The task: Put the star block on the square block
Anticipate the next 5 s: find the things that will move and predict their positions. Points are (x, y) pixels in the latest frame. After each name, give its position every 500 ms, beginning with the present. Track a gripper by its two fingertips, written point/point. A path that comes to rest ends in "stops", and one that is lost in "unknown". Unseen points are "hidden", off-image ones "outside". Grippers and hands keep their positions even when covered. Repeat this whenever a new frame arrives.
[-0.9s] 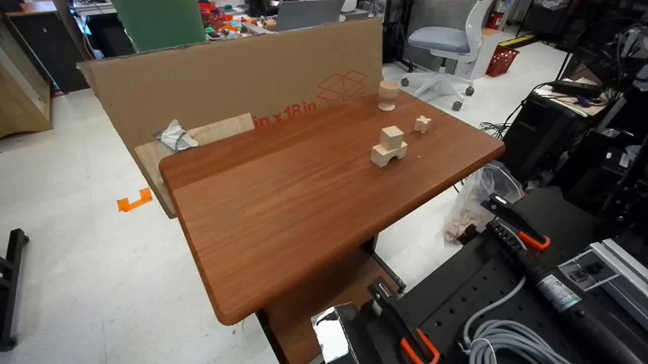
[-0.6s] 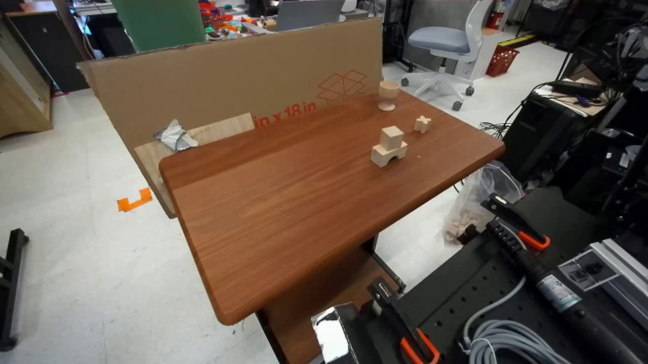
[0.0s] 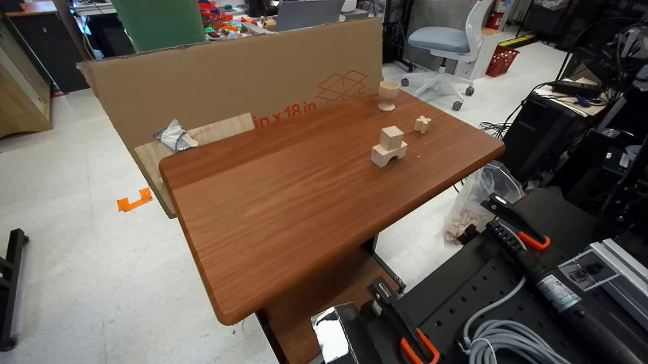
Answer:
wooden star block: (422, 124) (422, 124) (422, 124) (422, 124) (422, 124) (422, 124) (422, 124) (422, 124) (422, 124) (419, 122) (420, 102)
gripper: outside outside outside (532, 25)/(489, 37) (508, 34)/(472, 46) (506, 60)/(477, 73) (493, 94)/(467, 108) (464, 114)/(441, 128) (445, 121)/(423, 135) (426, 126)/(416, 133) (426, 99)/(419, 103)

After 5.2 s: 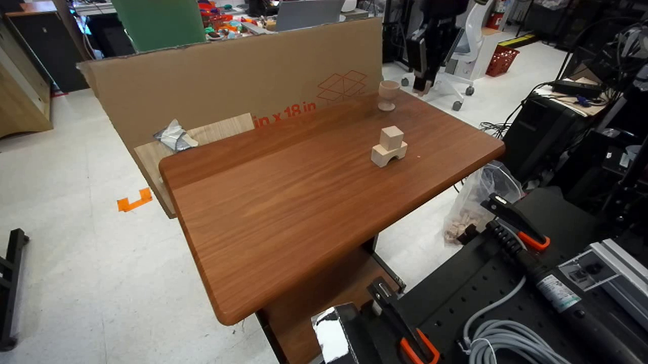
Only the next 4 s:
wooden star block: (422, 89) (417, 87) (407, 117) (403, 129) (404, 130) (403, 129) (396, 123) stops
gripper: (428, 86)/(420, 90) (424, 85)/(414, 87) (415, 116)/(403, 118) (410, 128)/(398, 131) (412, 128)/(401, 131) (411, 128)/(399, 131) (404, 121)/(392, 124) (416, 120)/(381, 130) (439, 62)/(393, 74)

